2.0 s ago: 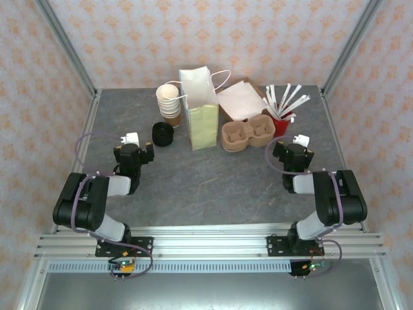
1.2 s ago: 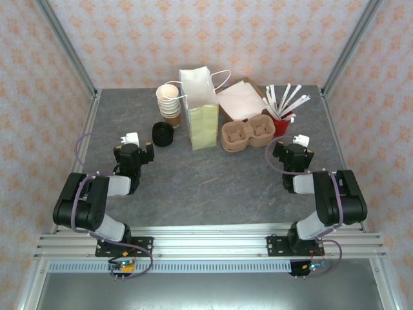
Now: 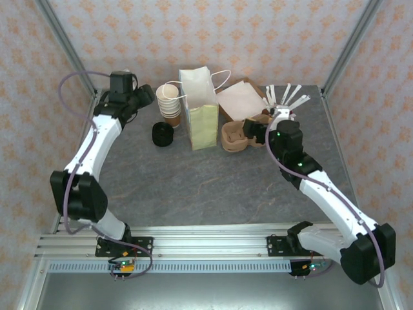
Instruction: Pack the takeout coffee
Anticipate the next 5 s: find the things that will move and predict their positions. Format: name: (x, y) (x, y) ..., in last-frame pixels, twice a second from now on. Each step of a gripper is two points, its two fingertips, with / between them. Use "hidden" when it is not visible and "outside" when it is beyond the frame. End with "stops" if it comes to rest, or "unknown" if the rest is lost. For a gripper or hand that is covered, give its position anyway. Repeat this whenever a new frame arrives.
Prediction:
white paper cup: (168, 96) (168, 96) (168, 96) (168, 96) (168, 96) (166, 88) (149, 73) (159, 118) (198, 168) (203, 173) (205, 174)
robot's left gripper: (136, 98)/(148, 92) (149, 91)/(156, 89) (154, 94)/(158, 93) (156, 93)/(157, 92) (157, 92)/(157, 92) (153, 83)/(153, 83) (127, 58)/(127, 58) (148, 119)/(148, 119) (188, 161)/(188, 161) (194, 168)/(194, 168) (184, 167)/(194, 166)
robot's right gripper: (249, 119)/(270, 120) (237, 130)/(257, 128) (236, 133)/(256, 131) (236, 134)/(256, 133) (236, 134)/(256, 133) (237, 135)/(257, 134) (238, 135)/(258, 134) (239, 134)/(260, 132) (243, 137)/(265, 136) stops

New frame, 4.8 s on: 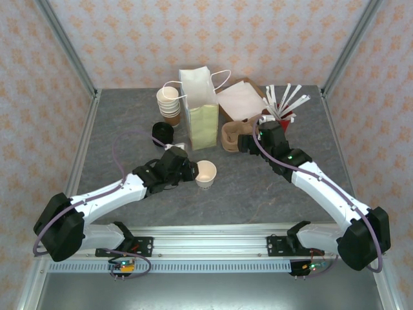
black cup lid: (163, 131) (163, 131) (163, 131) (163, 131) (163, 131) (163, 131) (163, 131) (163, 131) (159, 127) (170, 127) (187, 110)
robot's left gripper: (191, 169)/(196, 168) (154, 141)/(167, 137) (142, 131)/(153, 126) (147, 124)/(156, 122) (150, 128)/(156, 127) (151, 127)/(155, 127) (152, 128)/(156, 128) (153, 128)/(155, 128) (147, 120)/(149, 120) (159, 133)/(161, 131) (183, 119)/(183, 117)
robot's right gripper: (243, 138)/(265, 137) (236, 136)/(257, 134) (221, 144)/(240, 139) (220, 144)/(240, 140) (220, 144)/(240, 140) (220, 144)/(240, 140) (221, 144)/(240, 140) (221, 144)/(240, 140) (222, 143)/(242, 139) (212, 121)/(228, 124) (203, 101)/(208, 115)

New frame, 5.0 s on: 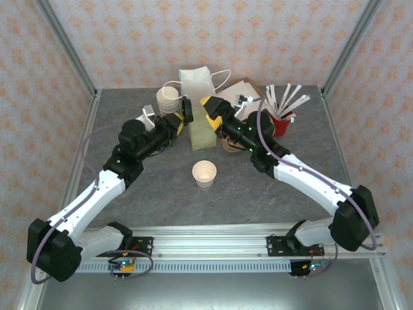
black cup lid: (187, 110) (188, 109) (189, 108) (189, 108) (189, 108) (201, 118) (207, 139) (205, 171) stops
robot's left gripper: (183, 119)/(183, 117) (186, 114)/(186, 113) (187, 115)/(187, 113) (188, 116)/(188, 114) (189, 117)/(189, 115) (189, 122)/(190, 115) (161, 130)/(170, 123) (139, 140)/(155, 134) (141, 144)/(156, 138) stops
robot's right gripper: (202, 101)/(207, 115) (195, 98)/(197, 113) (193, 99)/(195, 112) (191, 102)/(194, 115) (190, 102)/(192, 114) (192, 103)/(195, 113) (205, 141)/(219, 138) (201, 171)/(215, 162) stops

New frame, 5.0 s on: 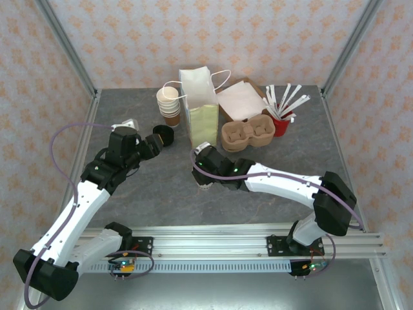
robot's left gripper: (141, 145)/(157, 139) (143, 146)/(159, 140) (146, 146)/(162, 141) (148, 149)/(165, 146) (148, 153)/(165, 149) (149, 153)/(166, 150) (149, 153)/(166, 150) (149, 156)/(166, 153) (148, 159)/(166, 156) stops

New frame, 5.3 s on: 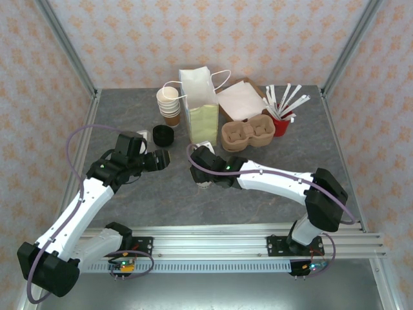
white paper cup: (203, 174) (203, 174) (206, 174) (208, 174) (210, 174) (212, 175) stops
black cup lid: (203, 170) (203, 170) (206, 170) (208, 169) (210, 170) (212, 171) stops
robot's right gripper: (199, 173)/(212, 167) (199, 173)/(212, 167) (199, 173)/(213, 167) (201, 170)/(216, 164) (203, 172)/(221, 165) (206, 172)/(225, 164) (206, 171)/(226, 163) (211, 170)/(227, 156) (214, 180)/(223, 163) (213, 180)/(221, 165) (214, 179)/(221, 166)

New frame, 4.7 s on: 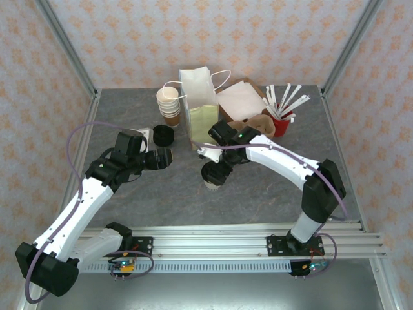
robot's right gripper: (214, 180)/(221, 165) (215, 178)/(221, 166) (216, 178)/(221, 166) (216, 177)/(222, 166) (215, 177)/(222, 163) (214, 174)/(223, 159) (216, 173)/(225, 159) (219, 174)/(226, 162) (220, 173)/(226, 163) (219, 172)/(226, 162) (217, 172)/(226, 159)

